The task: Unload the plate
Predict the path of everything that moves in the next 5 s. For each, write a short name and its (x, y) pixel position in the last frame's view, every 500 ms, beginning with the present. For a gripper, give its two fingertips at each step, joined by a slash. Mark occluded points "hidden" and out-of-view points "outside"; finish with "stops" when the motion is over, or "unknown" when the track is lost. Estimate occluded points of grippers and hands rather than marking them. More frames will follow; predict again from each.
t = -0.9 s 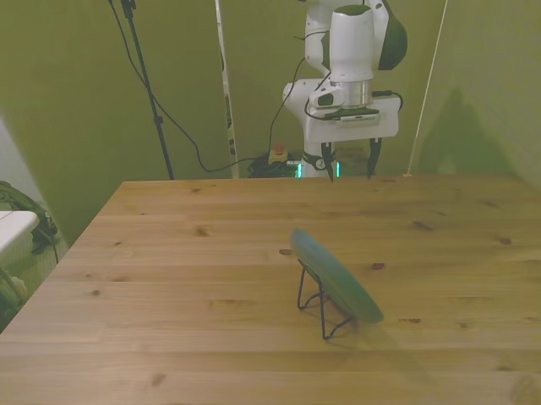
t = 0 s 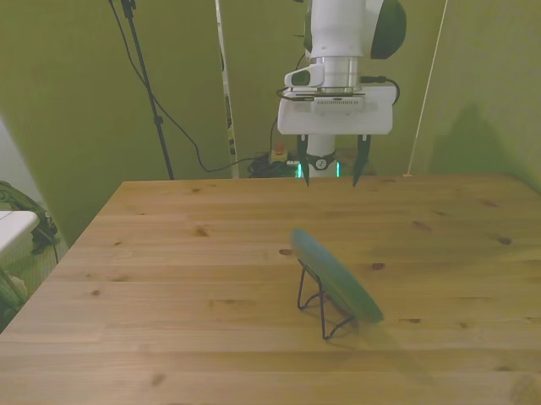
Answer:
green plate: (336, 276) (336, 276) (336, 276) (336, 276) (336, 276) (336, 276) (336, 276) (343, 279) (361, 267) (429, 193) (405, 156)
black wire plate stand: (334, 302) (334, 302) (334, 302) (334, 302) (334, 302) (334, 302) (334, 302) (340, 305) (344, 308) stops
gripper: (309, 182)/(352, 183) (304, 190)/(350, 192) (290, 191)/(342, 199) (283, 221)/(337, 234) (275, 228)/(326, 244) (271, 230)/(318, 244) (284, 238)/(305, 244) (293, 241)/(296, 242) (308, 235)/(308, 235) (378, 162)/(378, 162) (362, 130)/(362, 130)

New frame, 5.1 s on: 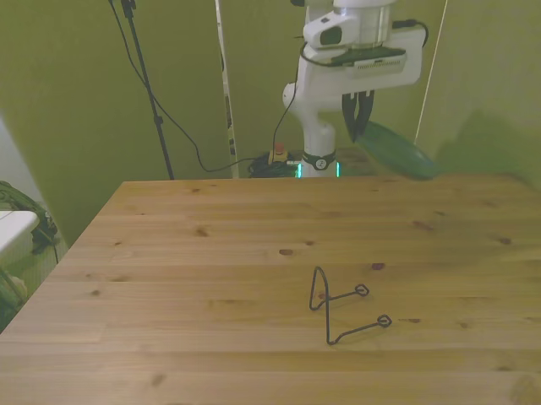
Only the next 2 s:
green plate: (396, 150) (380, 207) (364, 222) (360, 225) (358, 227)
gripper: (354, 138)/(354, 138) (341, 196)/(341, 196) (322, 219)/(322, 219) (320, 221)/(320, 221) (316, 221)/(325, 220)

